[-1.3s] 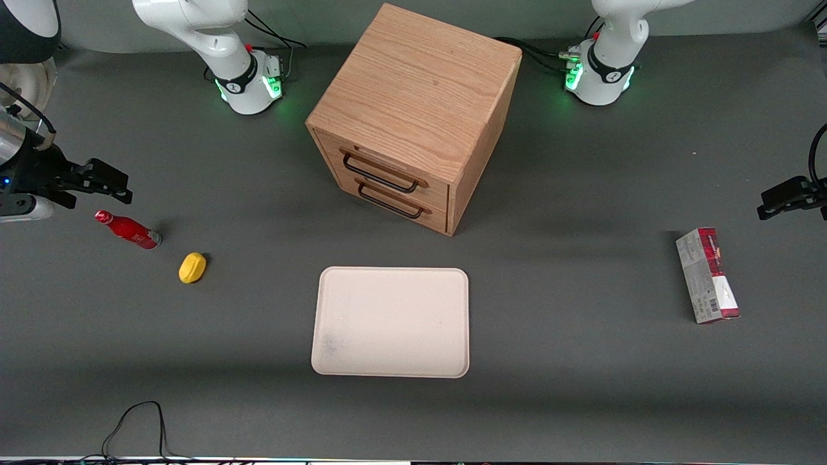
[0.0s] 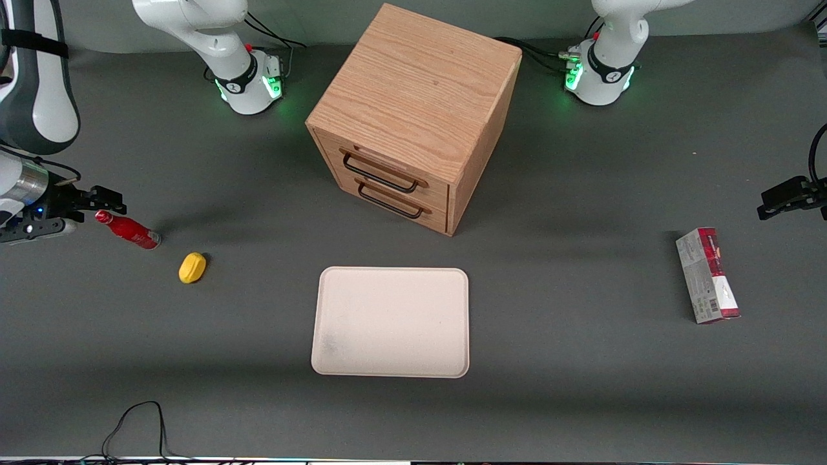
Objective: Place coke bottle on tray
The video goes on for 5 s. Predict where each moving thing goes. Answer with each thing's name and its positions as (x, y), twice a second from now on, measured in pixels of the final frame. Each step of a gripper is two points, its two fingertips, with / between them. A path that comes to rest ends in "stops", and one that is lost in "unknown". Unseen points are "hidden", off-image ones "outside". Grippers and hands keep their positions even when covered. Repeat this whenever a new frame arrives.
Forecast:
red coke bottle: (129, 230) (129, 230) (129, 230) (129, 230) (129, 230) (129, 230) (129, 230) (120, 238) (103, 246) (152, 263) (252, 305)
gripper: (85, 219)/(124, 211) (99, 222)/(136, 214) (96, 223)/(133, 215) (94, 222)/(131, 214) (93, 220)/(130, 212) (98, 224)/(134, 216) (110, 223)/(125, 220) (100, 227)/(115, 225) (74, 236)/(92, 236) (117, 240)/(137, 240) (231, 298)/(250, 299)

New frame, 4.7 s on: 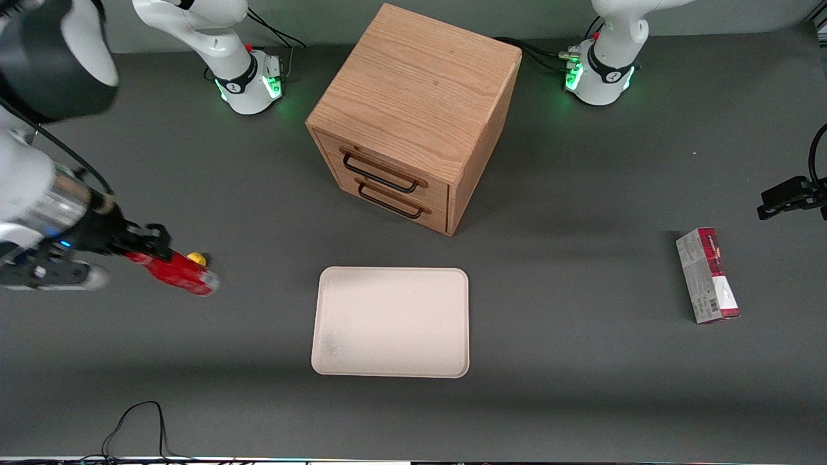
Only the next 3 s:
red coke bottle: (177, 270) (290, 322) (325, 342) stops
gripper: (151, 258)/(171, 258) (272, 312)/(291, 312) (308, 332)/(325, 332) (312, 331)/(328, 331) (301, 336)/(335, 336) (248, 331)/(293, 333) (117, 251)/(167, 249)

